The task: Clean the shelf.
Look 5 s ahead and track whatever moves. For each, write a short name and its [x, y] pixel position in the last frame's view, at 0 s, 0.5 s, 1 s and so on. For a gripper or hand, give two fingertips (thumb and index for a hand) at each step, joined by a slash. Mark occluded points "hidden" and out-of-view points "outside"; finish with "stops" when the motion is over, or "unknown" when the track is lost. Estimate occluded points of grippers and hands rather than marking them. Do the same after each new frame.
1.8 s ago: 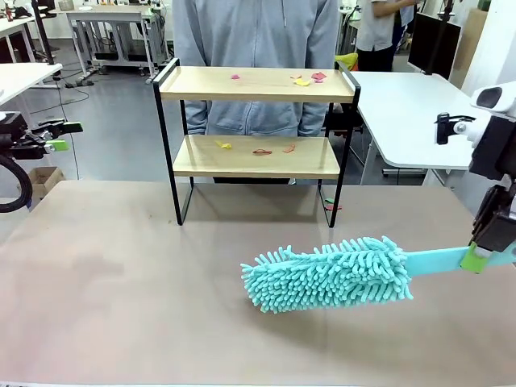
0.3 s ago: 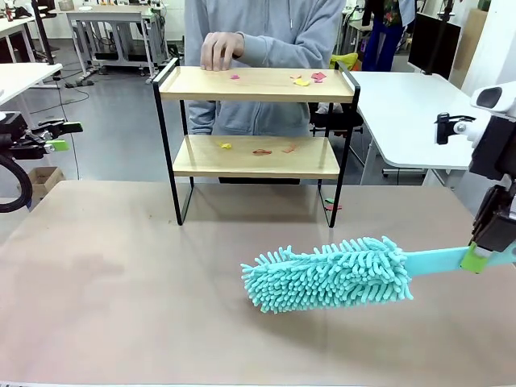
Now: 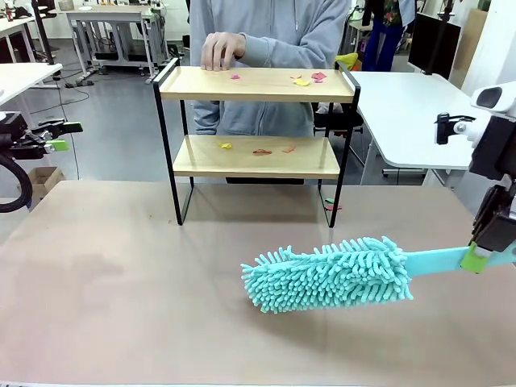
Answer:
turquoise microfiber duster: [377, 272] [377, 272] [377, 253] [363, 123] [270, 18] [230, 5] [235, 10] [217, 18] [187, 28] [169, 40] [171, 55]
human hand: [216, 63]/[203, 69] [217, 63]/[203, 69] [216, 62]/[203, 69] [264, 8]/[259, 8] outside outside outside outside outside outside outside
robot's right gripper: [466, 266]/[466, 270] [466, 266]/[466, 270] [469, 243]/[469, 247] [480, 107]/[479, 106] outside outside [273, 2]/outside [222, 25]/[213, 23] [173, 40]/[165, 38] [162, 60]/[154, 58] [168, 81]/[160, 79]

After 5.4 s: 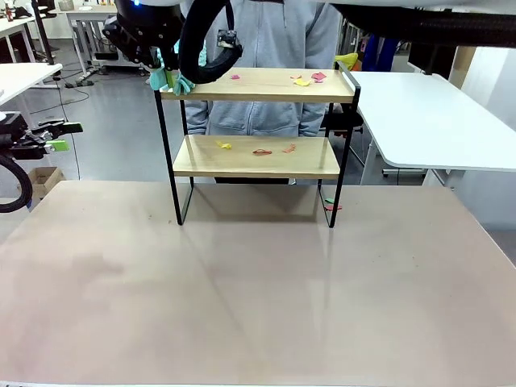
turquoise microfiber duster: [173, 68] [211, 69] [250, 70] [287, 70] [322, 68] [347, 59] [354, 41] [355, 41] [350, 19] [299, 5] [265, 77]
small pink paper scrap: [235, 77] hidden hidden hidden hidden hidden [339, 122] [319, 180] [314, 194] stops
pinkish-red paper scrap: [318, 77] [318, 77] [318, 77] [318, 77] hidden [330, 161] stops
robot's right gripper: [168, 81]/[160, 79] [189, 79]/[181, 77] [240, 81]/[232, 80] [292, 86]/[284, 85] [334, 92]/[326, 91] [371, 75]/[363, 75] [370, 56]/[361, 56] [368, 53]/[359, 53] [368, 28]/[359, 27] [348, 3]/[341, 0] [340, 92]/[336, 92]

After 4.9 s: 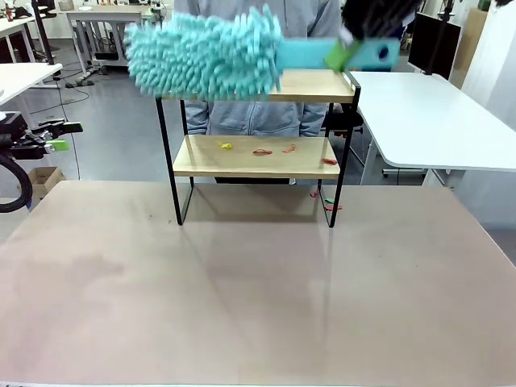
turquoise microfiber duster: [258, 55] [295, 164] [364, 242] [367, 244] [368, 244] [368, 244] [368, 244] [368, 244] [368, 244] [367, 244] [352, 234]
human hand: outside outside outside outside outside [277, 123]/[279, 129] [269, 125]/[272, 131] [265, 131]/[267, 138] [266, 134]/[267, 142] [265, 134]/[267, 142] [269, 133]/[271, 140]
robot's right gripper: [334, 68]/[329, 67] [385, 171]/[383, 173] [444, 249]/[444, 253] [448, 255]/[448, 258] [448, 255]/[448, 258] [448, 255]/[448, 258] [448, 255]/[448, 258] [448, 255]/[448, 258] [448, 255]/[448, 258] [448, 255]/[448, 258] [432, 250]/[432, 254]

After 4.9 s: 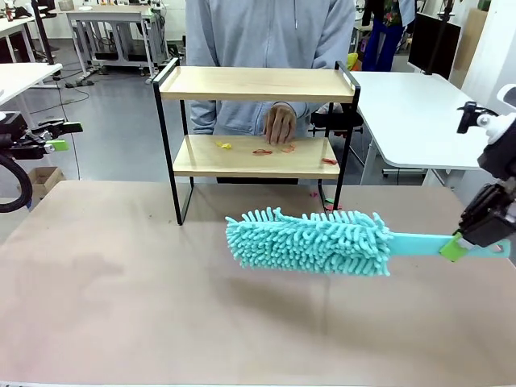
turquoise microfiber duster: [364, 243] [305, 198] [271, 178] [253, 171] [234, 159] [218, 147] [209, 150] [199, 152] [190, 155] [188, 158] [201, 158]
human hand: [265, 134]/[267, 142] [283, 127]/[287, 134] outside outside outside outside outside outside outside outside outside
robot's right gripper: [443, 253]/[442, 257] [366, 224]/[361, 226] [310, 208]/[304, 209] [307, 207]/[301, 209] [261, 188]/[254, 189] [231, 177]/[224, 177] [212, 170]/[205, 169] [201, 175]/[194, 174] [186, 186]/[179, 185] [185, 185]/[178, 184] [202, 182]/[196, 181]

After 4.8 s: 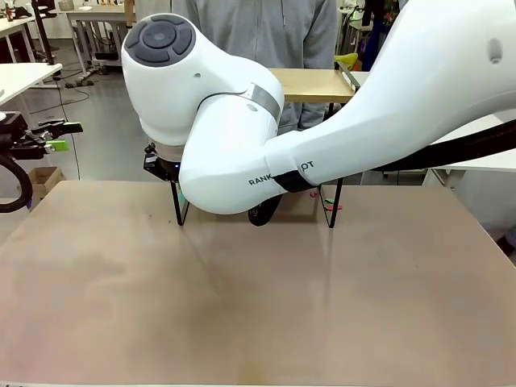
turquoise microfiber duster: [189, 159] [219, 156] [262, 158] [304, 157] [310, 151] [307, 145] [304, 138] [298, 160] [291, 189] [314, 211] [357, 228]
pinkish-red paper scrap: hidden hidden hidden [341, 219] [341, 222] [341, 225] [341, 229] [341, 230] [341, 230] hidden hidden
robot's right gripper: [189, 185]/[183, 184] [223, 183]/[217, 182] [263, 187]/[257, 185] [310, 188]/[304, 186] [334, 180]/[328, 178] [327, 175]/[321, 173] [322, 161]/[315, 159] [314, 181]/[309, 179] [342, 202]/[338, 203] [386, 251]/[384, 253] [449, 255]/[448, 257]

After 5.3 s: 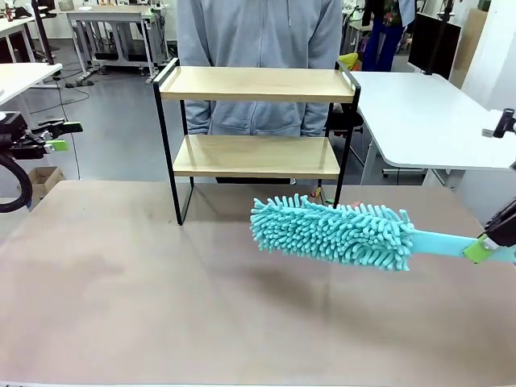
turquoise microfiber duster: [382, 238] [381, 241] [381, 241] [381, 241] [366, 222] [348, 188] stops
robot's left gripper: [68, 146]/[82, 128] [68, 146]/[82, 128] [68, 146]/[82, 128] [65, 144]/[80, 126] [84, 140]/[98, 122] [110, 165]/[121, 147] [132, 176]/[140, 161] [151, 182]/[161, 165] [195, 189]/[200, 171] [218, 195]/[221, 176] [237, 198]/[242, 179]
robot's right gripper: [467, 257]/[467, 259] [461, 259]/[461, 262] [461, 259]/[461, 262] [461, 260]/[461, 262] [448, 234]/[450, 237] [429, 196]/[432, 200] stops

